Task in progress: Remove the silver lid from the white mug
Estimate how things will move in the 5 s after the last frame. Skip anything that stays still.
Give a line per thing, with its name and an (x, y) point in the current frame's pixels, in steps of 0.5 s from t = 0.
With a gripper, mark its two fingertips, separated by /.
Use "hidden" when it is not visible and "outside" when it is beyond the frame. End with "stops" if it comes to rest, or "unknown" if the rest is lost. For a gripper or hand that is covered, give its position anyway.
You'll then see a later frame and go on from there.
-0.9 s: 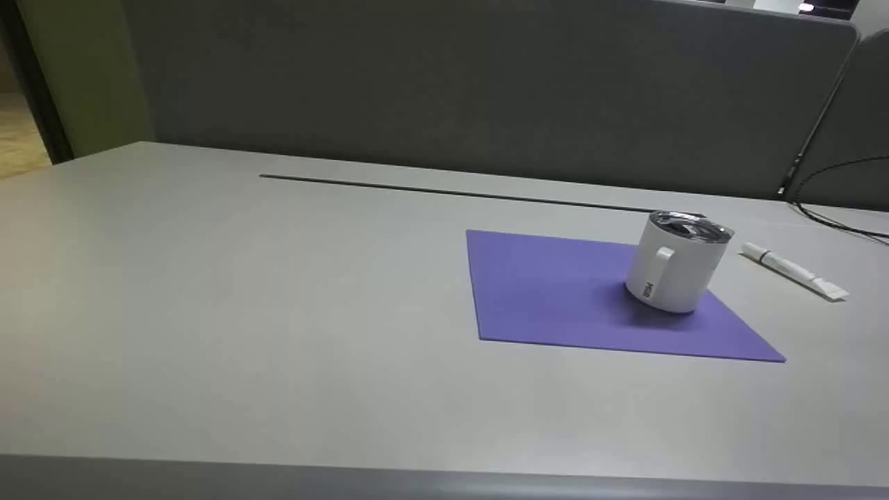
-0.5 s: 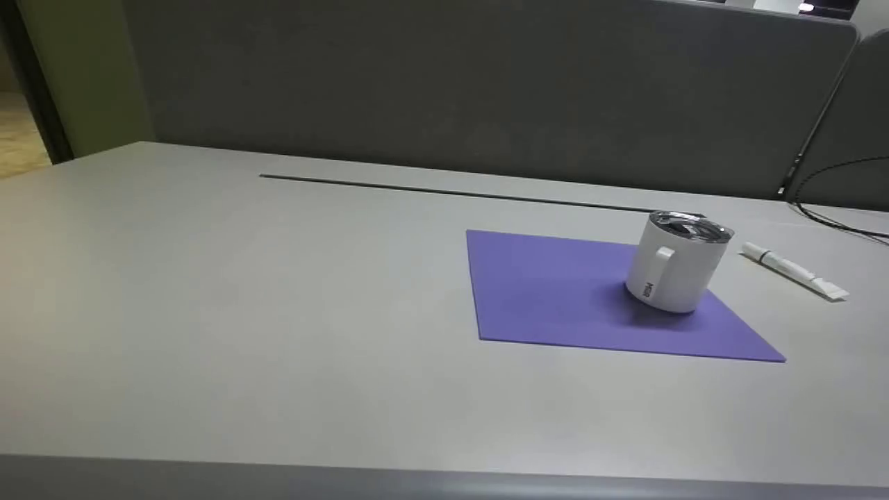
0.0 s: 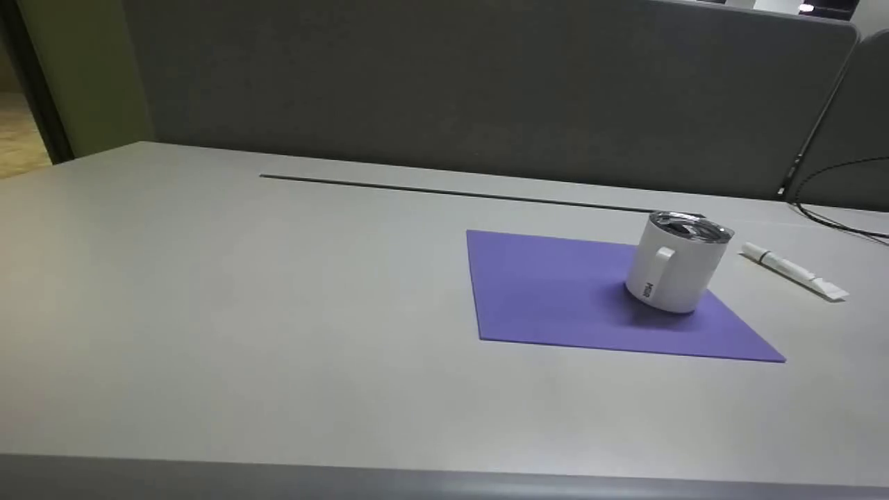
black robot gripper: outside outside outside outside (714, 135)/(764, 138) (689, 170)/(710, 172) (679, 202)/(686, 203) (675, 222)/(682, 224) (670, 225)/(677, 228) (671, 227)/(678, 229) (677, 228)/(684, 230)

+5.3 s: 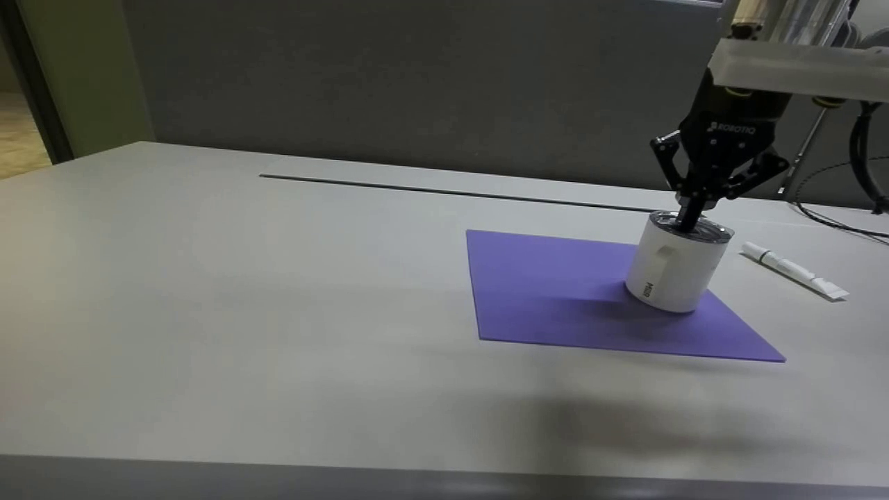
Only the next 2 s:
black robot gripper: (681, 229)/(688, 231) (675, 211)/(682, 214) (695, 166)/(736, 172) (715, 119)/(793, 128) (733, 78)/(843, 90)

